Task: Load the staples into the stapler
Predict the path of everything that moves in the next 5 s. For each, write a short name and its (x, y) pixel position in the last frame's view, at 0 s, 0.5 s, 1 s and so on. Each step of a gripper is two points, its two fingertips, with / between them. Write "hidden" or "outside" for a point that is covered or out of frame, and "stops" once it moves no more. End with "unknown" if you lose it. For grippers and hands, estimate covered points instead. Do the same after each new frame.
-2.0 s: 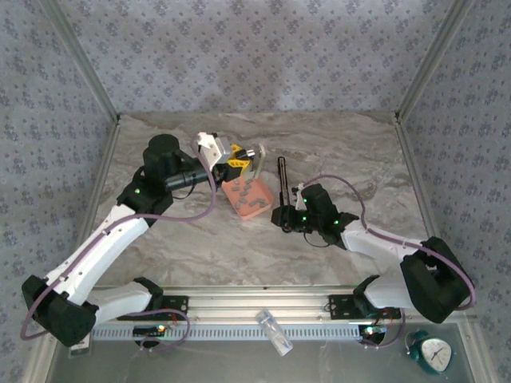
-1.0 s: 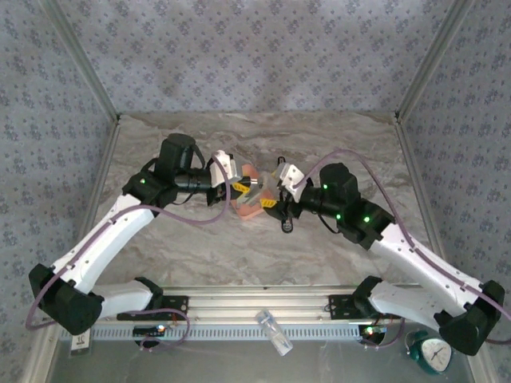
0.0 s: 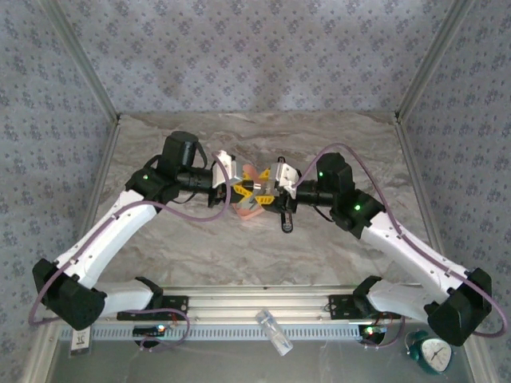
beige stapler: (258, 191) (258, 193) (257, 188) (255, 180) (253, 171) (253, 161) (255, 154) (257, 157) (258, 161) (258, 171) (266, 188)
robot's left gripper: (251, 185)/(251, 192) (247, 179)/(247, 186) (238, 161)/(239, 167) (236, 147)/(238, 153) (234, 137)/(236, 143) (229, 120)/(232, 125) (219, 117)/(222, 120) (217, 125)/(219, 126) (215, 129)/(216, 130) (192, 119)/(192, 119) (192, 123)/(198, 122)
robot's right gripper: (256, 197)/(260, 180) (270, 193)/(273, 184) (280, 194)/(284, 187) (279, 192)/(284, 185) (273, 188)/(278, 182) (272, 179)/(278, 173) (284, 182)/(290, 177) (288, 186)/(294, 180) (288, 188)/(294, 182) (288, 195)/(294, 188) (288, 200)/(294, 194)

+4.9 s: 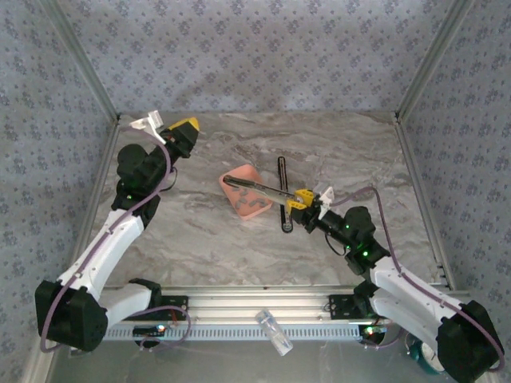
beige stapler: (262, 190) (282, 182) (301, 174) (321, 166) (317, 172) (313, 178) (310, 183) (310, 188) (311, 191) (312, 195) (313, 199)
robot's left gripper: (190, 120)/(195, 119) (199, 141)/(210, 138) (203, 149)/(214, 146) (207, 156)/(218, 153) (223, 167)/(233, 160) (229, 168)/(239, 161) (232, 171)/(242, 164) (234, 173)/(244, 166) (234, 174)/(244, 166) (234, 174)/(244, 167) (220, 172)/(229, 164)
robot's right gripper: (288, 200)/(294, 194) (301, 184)/(309, 180) (328, 173)/(337, 173) (327, 175)/(336, 175) (324, 183)/(332, 183) (322, 189)/(331, 189) (322, 200)/(330, 201) (323, 208)/(331, 209) (321, 210)/(331, 212) (322, 214)/(336, 218) (317, 200)/(333, 204)

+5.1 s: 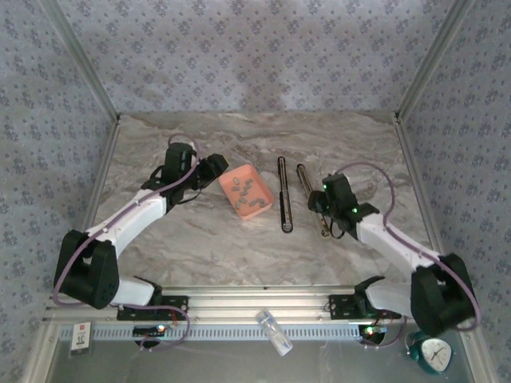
robot's left gripper: (217, 172)/(226, 163) (208, 173)/(217, 164) (206, 179)/(216, 170) (205, 180)/(214, 170) (204, 181)/(214, 172) (203, 181)/(213, 172) (202, 189)/(211, 179) (206, 197)/(216, 188) (207, 203)/(218, 195) (215, 200)/(226, 192) (224, 199)/(234, 194)
robot's right gripper: (315, 199)/(331, 202) (307, 194)/(324, 195) (307, 197)/(318, 197) (309, 192)/(315, 194) (310, 192)/(315, 193) (308, 190)/(319, 193) (302, 185)/(316, 189) (287, 198)/(301, 201) (278, 201)/(291, 203) (272, 199)/(286, 201) (268, 195)/(281, 197)

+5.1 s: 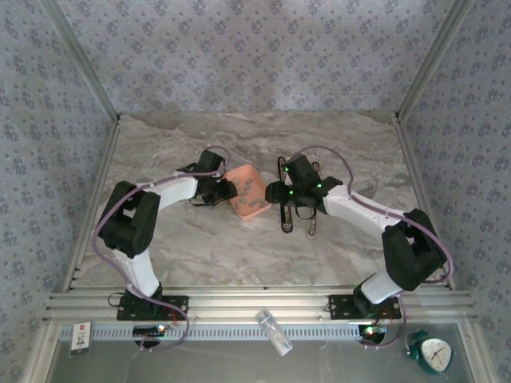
pink staple tray: (247, 191) (242, 198) (236, 208) (232, 216) (232, 220) (232, 220) (232, 220) (232, 220) (236, 207) (240, 202) (240, 202)
grey staple strip: (244, 200) (237, 207) (230, 215) (226, 221) (224, 226) (224, 226) (224, 226) (224, 226) (230, 215) (234, 211) (234, 211)
robot's left gripper: (225, 200)/(234, 196) (223, 203)/(227, 202) (217, 210)/(219, 210) (214, 212)/(215, 212) (214, 213)/(217, 214) (209, 204)/(221, 206) (205, 206)/(217, 205) (211, 215)/(217, 214) (217, 206)/(219, 206) (218, 201)/(225, 199) (184, 187)/(196, 180)
robot's right gripper: (269, 195)/(282, 197) (269, 195)/(283, 197) (271, 194)/(284, 196) (271, 196)/(285, 197) (272, 197)/(285, 198) (279, 198)/(292, 200) (294, 202)/(308, 205) (291, 201)/(304, 203) (290, 201)/(303, 203) (284, 197)/(296, 199) (248, 193)/(259, 191)

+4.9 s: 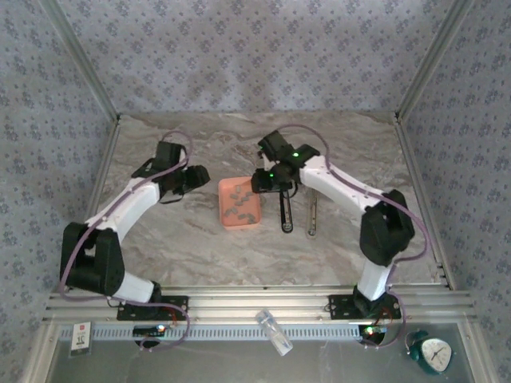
robot's left gripper: (194, 184)/(206, 178) (168, 196)/(178, 187) stops
robot's right gripper: (257, 189)/(268, 188) (238, 206)/(247, 203) (233, 208)/(242, 205) (232, 211)/(240, 208) (230, 209)/(237, 206) (230, 209)/(236, 207) (230, 208)/(238, 205) (232, 208)/(240, 205) stops

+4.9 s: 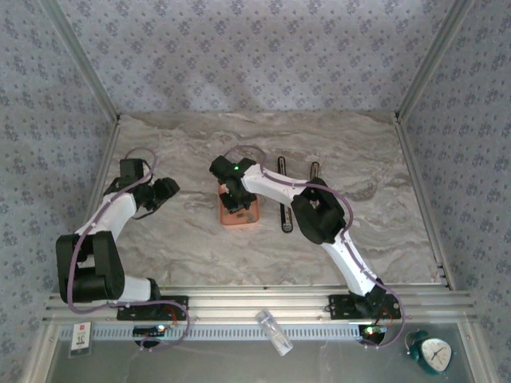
robot's left gripper: (166, 199)/(176, 189) (168, 196)/(179, 188) (189, 194)/(201, 189) (209, 194)/(221, 192) (211, 191)/(223, 189) (210, 190)/(222, 189) (209, 191)/(222, 189) (209, 191)/(221, 189) (207, 202)/(219, 200) stops
robot's right gripper: (234, 210)/(239, 208) (239, 206)/(243, 204) (268, 203)/(272, 202) (333, 216)/(337, 217) (339, 229)/(344, 230) (338, 224)/(346, 226) (338, 225)/(344, 227) (340, 226)/(344, 227) (327, 207)/(330, 207) (315, 218)/(318, 219) (312, 220)/(316, 220)

